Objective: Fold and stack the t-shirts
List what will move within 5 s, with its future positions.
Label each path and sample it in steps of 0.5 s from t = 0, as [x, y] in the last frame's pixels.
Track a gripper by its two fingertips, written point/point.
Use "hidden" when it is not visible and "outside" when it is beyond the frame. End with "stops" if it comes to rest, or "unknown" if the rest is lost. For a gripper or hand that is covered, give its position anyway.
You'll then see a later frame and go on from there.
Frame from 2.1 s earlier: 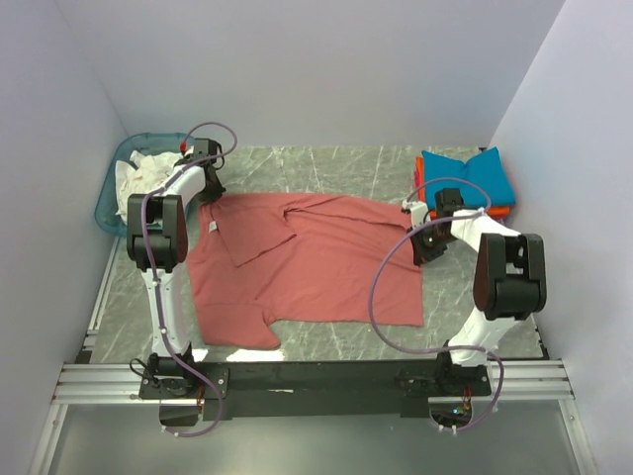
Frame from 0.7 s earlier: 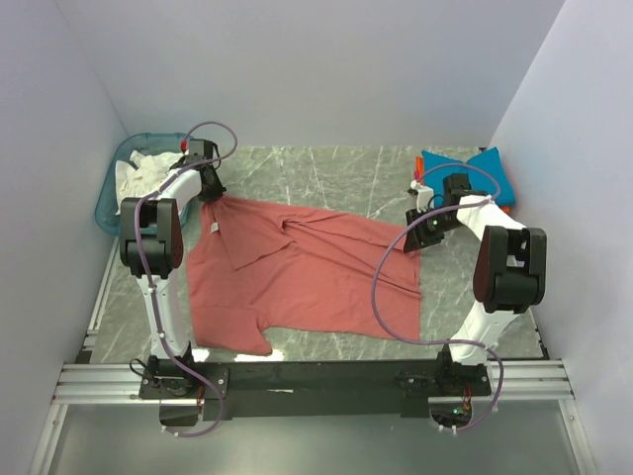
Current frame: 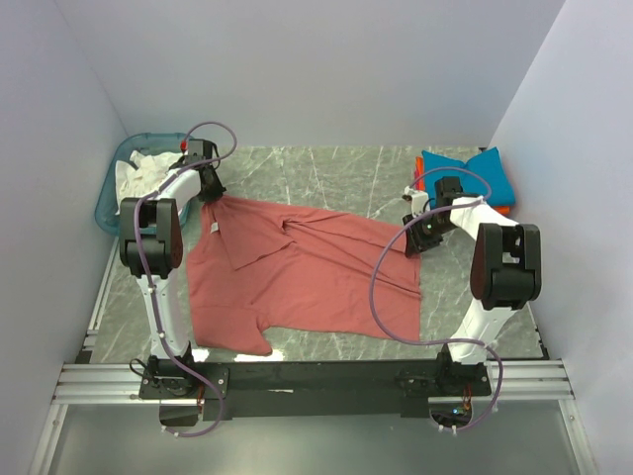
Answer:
robot's left gripper: [216, 199]/[218, 198] [218, 194]/[220, 193] [219, 192]/[220, 192] [219, 192]/[221, 191] [220, 192]/[222, 191] [221, 192]/[223, 191] [221, 191]/[223, 190] [222, 191]/[223, 190] [222, 191]/[223, 190] [222, 185]/[224, 184] [223, 182]/[225, 181]
robot's right gripper: [406, 255]/[412, 253] [416, 251]/[416, 251] [422, 254]/[422, 254] [421, 247]/[428, 244] [414, 240]/[421, 238] [416, 239]/[424, 237] [415, 240]/[422, 239] [417, 240]/[417, 240] [422, 228]/[422, 228] [428, 223]/[428, 223] [428, 223]/[433, 222]

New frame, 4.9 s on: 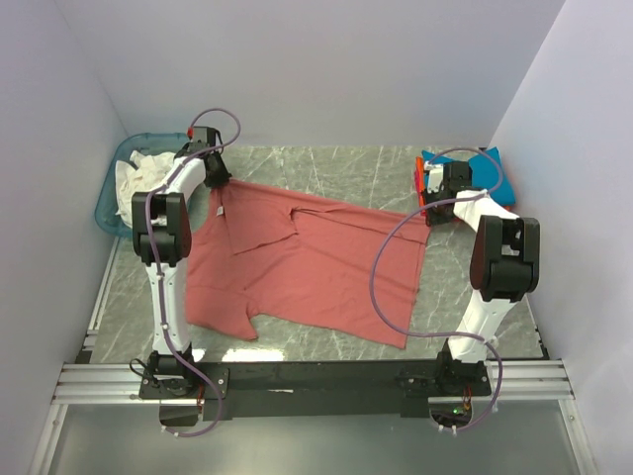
salmon red t-shirt: [299, 261] [297, 259] [297, 258] [297, 258] [297, 258] [297, 258] [298, 258] [296, 257] [295, 253] stops
robot's left gripper: [223, 184]/[225, 183] [221, 176]/[232, 171] [215, 161]/[230, 154] [223, 203]/[235, 197] [227, 238]/[239, 231] [229, 240]/[240, 235] [249, 203]/[254, 201] [247, 203]/[252, 202] [237, 202]/[242, 200] [240, 197]/[246, 194] [242, 177]/[254, 170]
robot's right gripper: [428, 223]/[432, 223] [424, 218]/[439, 214] [411, 231]/[424, 225] [395, 245]/[404, 239] [387, 254]/[396, 248] [391, 252]/[398, 248] [398, 225]/[398, 225] [397, 223]/[397, 223] [392, 212]/[392, 212] [393, 193]/[393, 193] [394, 177]/[396, 175]

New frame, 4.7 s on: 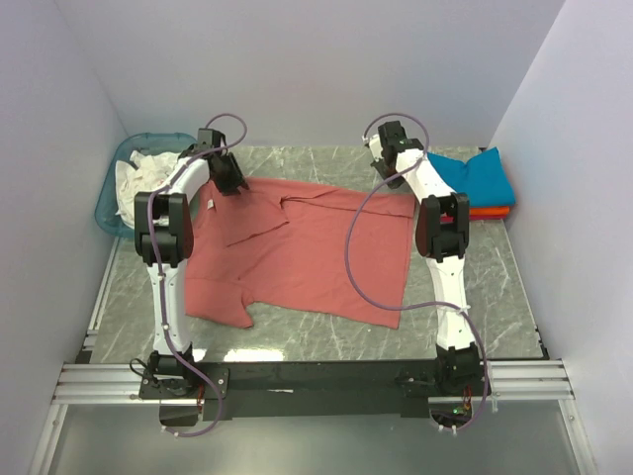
salmon red t-shirt: [294, 249] [294, 249] [294, 249] [294, 249] [295, 249] [304, 248] [308, 247] [308, 247] [307, 246] [298, 237] [298, 237]
robot's left gripper: [241, 193]/[249, 188] [225, 160]/[244, 151] [177, 223]/[207, 208] [184, 244]/[212, 228] [185, 245]/[212, 229] [196, 253]/[221, 237] [220, 235]/[235, 223] [252, 194]/[260, 190] [251, 189]/[258, 185] [241, 184]/[248, 179] [242, 183]/[249, 179]
robot's right gripper: [396, 187]/[396, 187] [388, 175]/[396, 170] [399, 272]/[411, 270] [396, 269]/[407, 269] [405, 268]/[405, 268] [421, 246]/[421, 246] [425, 248]/[439, 246] [418, 239]/[419, 238] [416, 239]/[417, 239] [393, 197]/[393, 197] [395, 195]/[395, 195]

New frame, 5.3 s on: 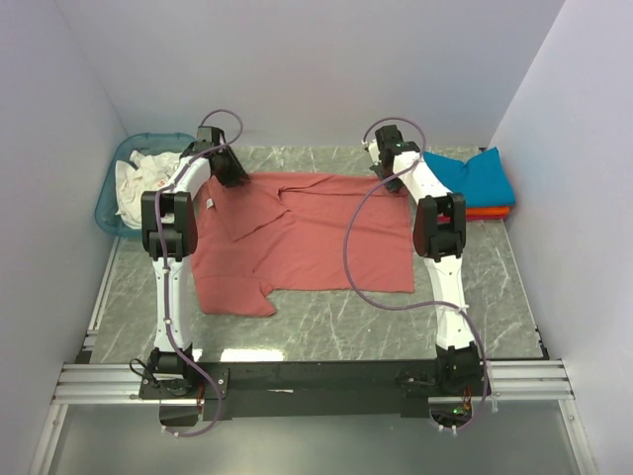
robot's left gripper: [243, 183]/[250, 178] [245, 182]/[256, 173] [212, 145]/[235, 132] [152, 216]/[187, 202] [117, 249]/[153, 228] [110, 253]/[144, 229] [109, 253]/[144, 229] [113, 252]/[148, 229] [188, 247]/[209, 231] [223, 277]/[231, 261] [222, 274]/[228, 262]
robot's right gripper: [397, 191]/[397, 191] [402, 182]/[402, 182] [400, 171]/[404, 168] [327, 246]/[329, 223] [261, 323]/[255, 302] [248, 316]/[246, 302] [242, 313]/[242, 313] [251, 255]/[251, 254] [282, 238]/[290, 225] [333, 252]/[340, 239] [333, 252]/[340, 240]

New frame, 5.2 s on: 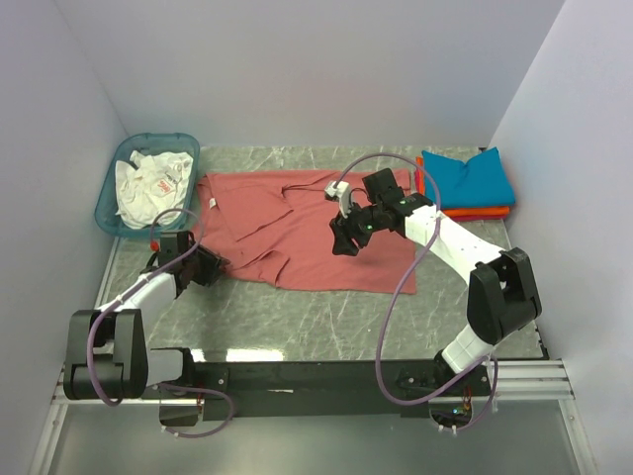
robot's left gripper: [223, 271]/[228, 261] [222, 265]/[228, 254] [222, 269]/[228, 259] [228, 269]/[232, 263] [227, 260]/[227, 260] [228, 254]/[228, 254] [227, 254]/[227, 254] [227, 254]/[227, 254] [228, 250]/[228, 250] [228, 237]/[228, 237] [227, 226]/[227, 226]
robot's right gripper: [333, 252]/[340, 240] [333, 252]/[340, 239] [335, 250]/[342, 238] [335, 249]/[342, 237] [349, 254]/[354, 240] [407, 311]/[407, 294] [405, 302]/[404, 289] [406, 294]/[405, 286] [408, 287]/[408, 287] [407, 277]/[407, 277] [406, 268]/[406, 268]

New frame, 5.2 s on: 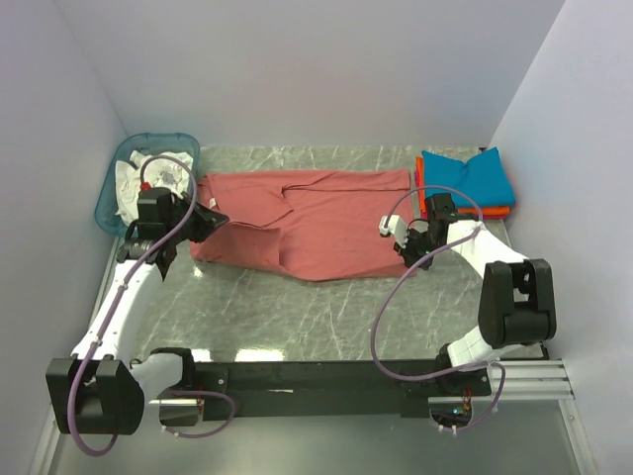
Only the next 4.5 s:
salmon red t-shirt: [303, 224] [303, 221] [303, 219] [303, 217] [303, 216] [303, 214] stops
robot's left gripper: [226, 217]/[226, 217] [226, 205]/[226, 205] [228, 197]/[228, 197] [229, 191]/[229, 191] [225, 181]/[225, 181] [227, 184]/[227, 184] [227, 181]/[227, 181] [226, 175]/[226, 175] stops
robot's right gripper: [407, 265]/[407, 265] [406, 259]/[406, 259] [407, 253]/[407, 253] [407, 249]/[407, 249] [406, 238]/[406, 238] [406, 233]/[406, 233] [406, 233]/[406, 233] [405, 225]/[405, 225] stops

